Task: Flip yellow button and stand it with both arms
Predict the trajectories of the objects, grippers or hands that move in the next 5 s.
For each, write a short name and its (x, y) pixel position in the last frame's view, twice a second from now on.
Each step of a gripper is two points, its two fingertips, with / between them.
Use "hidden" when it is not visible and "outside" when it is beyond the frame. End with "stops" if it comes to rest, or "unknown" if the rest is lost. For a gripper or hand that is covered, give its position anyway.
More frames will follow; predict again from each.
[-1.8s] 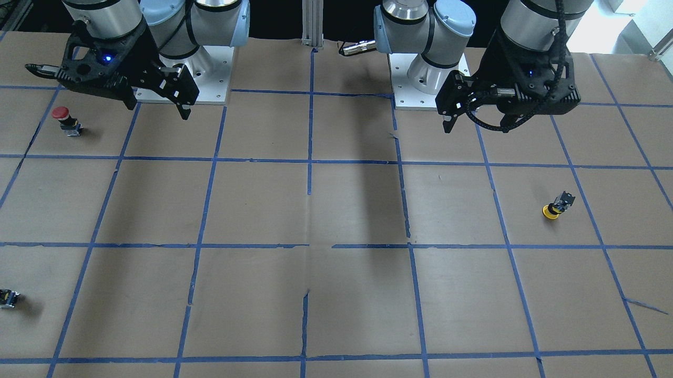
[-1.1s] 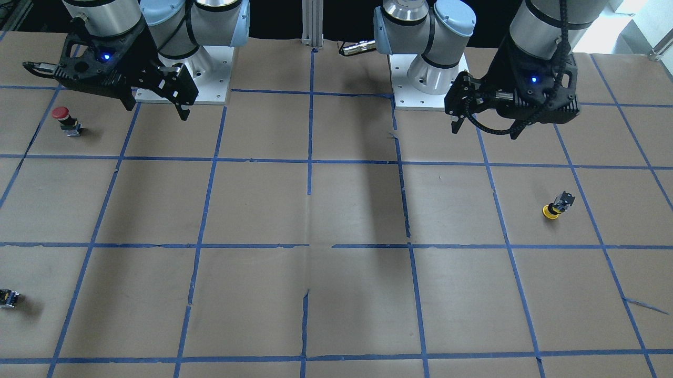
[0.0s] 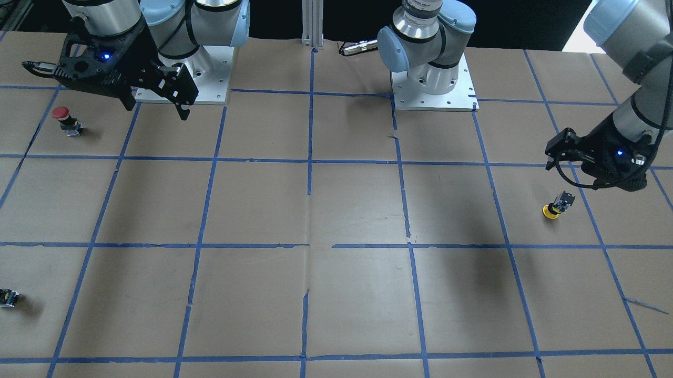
robot's left gripper: (590, 185)/(547, 167) (592, 203)/(557, 182) (590, 213)/(558, 189) (581, 213)/(550, 192) (581, 211)/(549, 191) (583, 207)/(553, 188) (580, 209)/(550, 190) (579, 209)/(550, 191) (577, 208)/(551, 193) (570, 207)/(554, 198) (567, 201)/(555, 194)

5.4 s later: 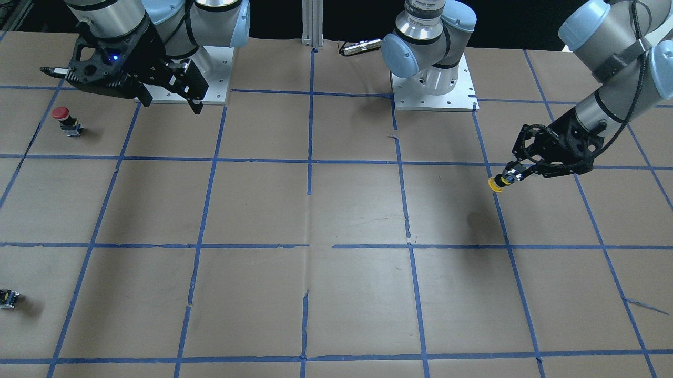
yellow push button: (506, 178) (434, 143) (363, 107) (292, 71) (276, 68) (273, 64) (271, 58) stops
robot's left gripper: (516, 177)/(505, 169) (430, 159)/(421, 149) (355, 114)/(348, 103) (309, 74)/(304, 62) (294, 71)/(289, 59) (290, 62)/(286, 49) stops
robot's right gripper: (197, 110)/(152, 103) (184, 110)/(155, 95) (200, 106)/(183, 87) (213, 117)/(208, 90) (217, 105)/(216, 71) (234, 91)/(233, 55) (250, 77)/(246, 41) (252, 76)/(251, 38) (256, 75)/(254, 38) (262, 68)/(261, 48) (261, 66)/(260, 50)

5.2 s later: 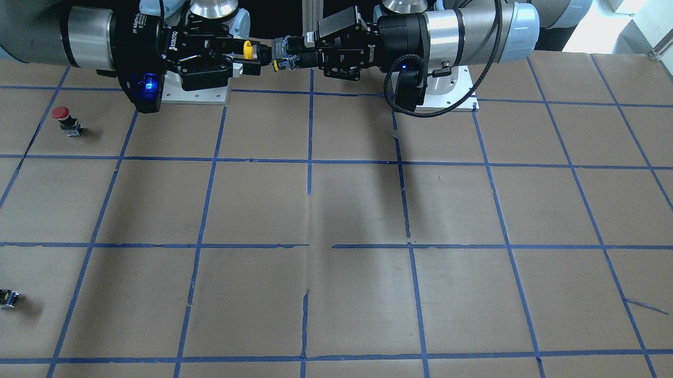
yellow push button: (270, 55) (243, 66) (215, 78) (169, 106) (111, 138) (53, 170) (33, 185) (30, 192) (28, 199) (33, 202) (35, 202)
robot's left gripper: (290, 61)/(286, 47) (302, 69)/(293, 34) (330, 98)/(319, 71) (382, 144)/(361, 131) (434, 165)/(402, 160) (474, 160)/(429, 158) (484, 144)/(432, 140) (497, 150)/(446, 144) (496, 152)/(446, 146) stops
robot's right gripper: (260, 66)/(260, 49) (258, 68)/(258, 51) (212, 85)/(210, 71) (159, 114)/(150, 104) (101, 137)/(84, 134) (46, 170)/(25, 171) (28, 189)/(6, 192) (28, 198)/(8, 201) (32, 199)/(11, 202) (37, 201)/(17, 203) (40, 201)/(21, 203)

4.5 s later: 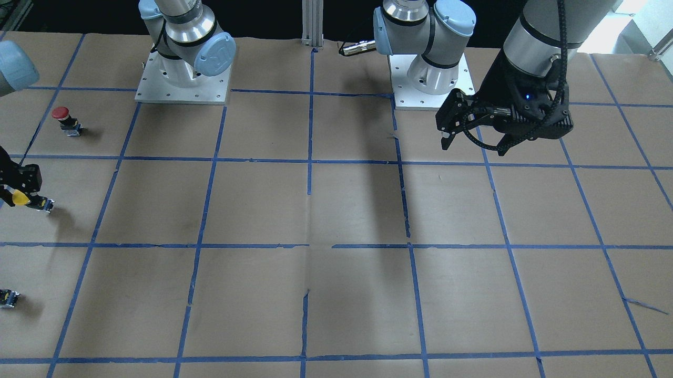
robot's left gripper: (496, 152)/(446, 147) (495, 154)/(444, 149) (494, 154)/(444, 150) (495, 154)/(445, 150) (495, 154)/(445, 150) (495, 154)/(445, 150) (495, 155)/(445, 151) (493, 152)/(442, 147) (486, 144)/(435, 138) (490, 144)/(438, 139) (492, 140)/(440, 136)
robot's right gripper: (36, 201)/(16, 203) (40, 201)/(21, 203) (41, 202)/(22, 204) (41, 203)/(21, 205) (46, 198)/(6, 203) (42, 181)/outside (80, 150)/(38, 143) (148, 122)/(100, 114) (200, 108)/(152, 101) (193, 111)/(146, 105) (185, 108)/(137, 101)

